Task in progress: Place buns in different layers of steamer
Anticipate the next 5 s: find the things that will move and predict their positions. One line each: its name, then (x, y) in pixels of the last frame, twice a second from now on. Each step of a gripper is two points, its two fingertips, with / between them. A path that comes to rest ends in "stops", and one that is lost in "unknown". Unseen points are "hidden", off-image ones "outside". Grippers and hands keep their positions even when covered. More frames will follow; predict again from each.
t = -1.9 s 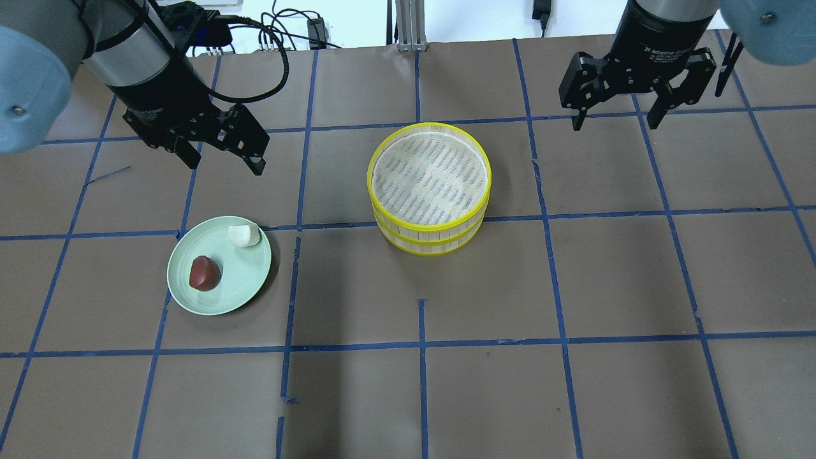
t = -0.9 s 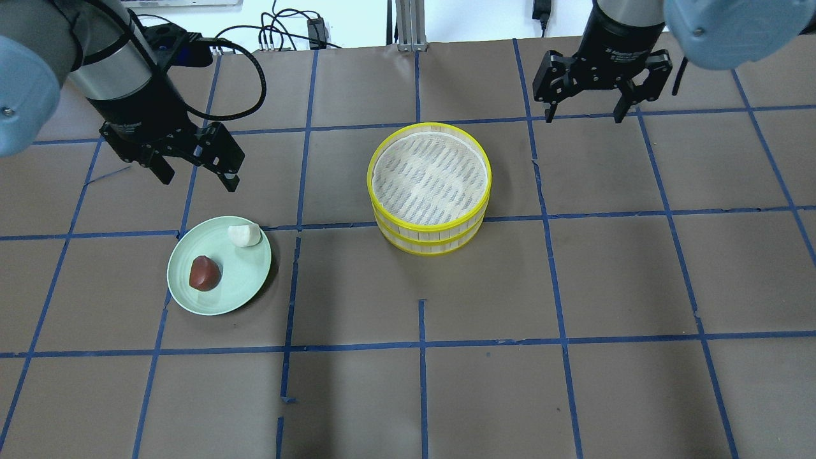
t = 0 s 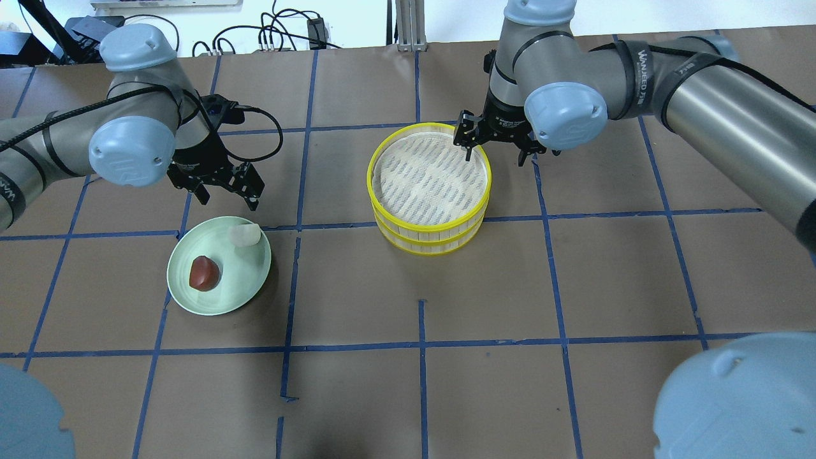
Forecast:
white bun: (243, 235) (243, 235) (243, 235) (240, 232) (252, 224) (303, 199) (354, 175) (389, 159) (402, 155) (415, 197) (417, 205)
yellow-rimmed steamer layer: (430, 181) (430, 181) (430, 181) (433, 169) (448, 158) (496, 151) (543, 143) (570, 139) (570, 139) (561, 132) (508, 128)
yellow-rimmed steamer layer: (430, 199) (430, 199) (430, 199) (426, 188) (423, 181) stops
robot's left gripper: (209, 202)/(253, 207) (219, 225)/(262, 230) (223, 227)/(264, 231) (226, 229)/(255, 231) (231, 215)/(237, 215) (263, 182)/(268, 181) (344, 160)/(348, 158) (386, 157)/(394, 152) (372, 166)/(407, 141) (365, 164)/(404, 140) (300, 164)/(347, 160)
robot's right gripper: (471, 156)/(519, 161) (464, 164)/(511, 171) (473, 173)/(497, 177) (487, 174)/(492, 174) (508, 155)/(514, 156) (585, 119)/(591, 119) (629, 119)/(634, 118) (631, 123)/(636, 121) (630, 123)/(635, 122) (624, 121)/(630, 120) (574, 126)/(579, 126)

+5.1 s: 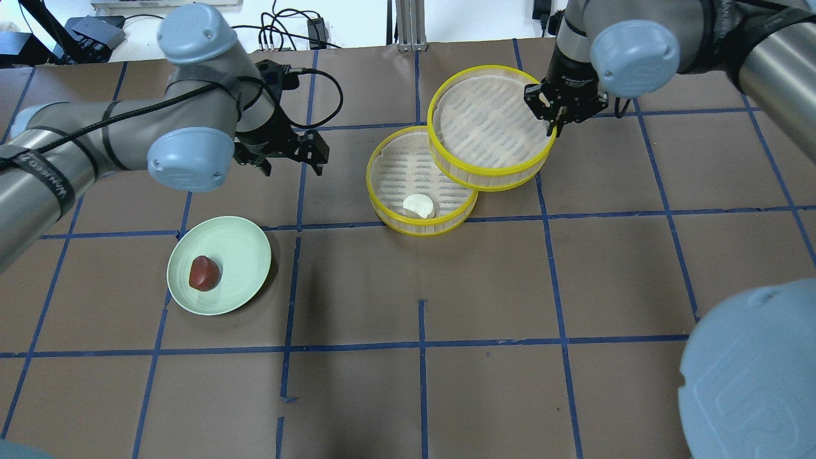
brown bun: (204, 273) (204, 273) (204, 273) (204, 273) (204, 273) (229, 234) (265, 179) (326, 166) (386, 154) (386, 153) (400, 157)
yellow-rimmed steamer layer: (491, 128) (453, 136) (435, 144) (430, 154) (425, 163) (420, 170) (414, 176) stops
robot's left gripper: (274, 172)/(320, 171) (186, 227)/(231, 231) (173, 255)/(217, 260) (183, 266)/(223, 270) (197, 272)/(214, 274) (201, 239)/(206, 240) (262, 174)/(265, 174) (332, 153)/(335, 152) (392, 152)/(396, 150) (380, 142)/(415, 124) (354, 138)/(400, 124)
robot's right gripper: (553, 131)/(558, 131) (502, 146)/(507, 147) (482, 158)/(486, 159) (477, 166)/(481, 167) (479, 177)/(484, 178) (476, 183)/(480, 184) (469, 188)/(477, 189) (473, 155)/(520, 162) (542, 112)/(604, 117) (582, 102)/(653, 103) (585, 105)/(655, 105)

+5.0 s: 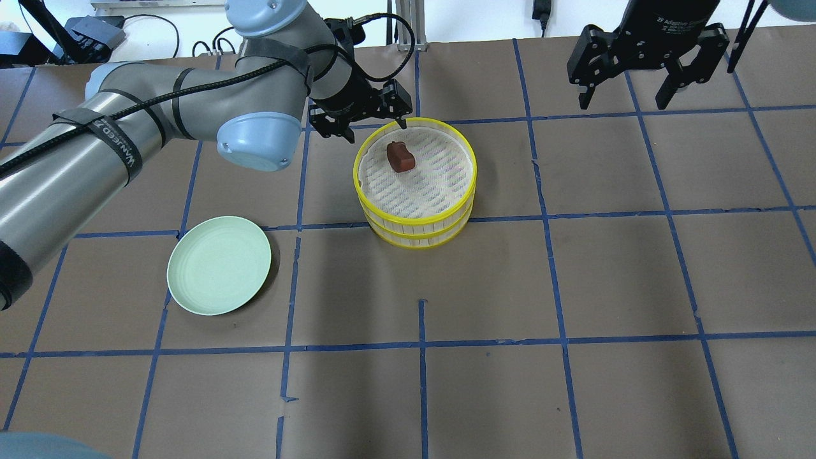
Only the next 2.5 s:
robot's left gripper: (354, 138)/(400, 124) (262, 140)/(311, 138) (165, 169)/(225, 165) (149, 174)/(211, 173) (149, 173)/(211, 174) (156, 171)/(218, 172)

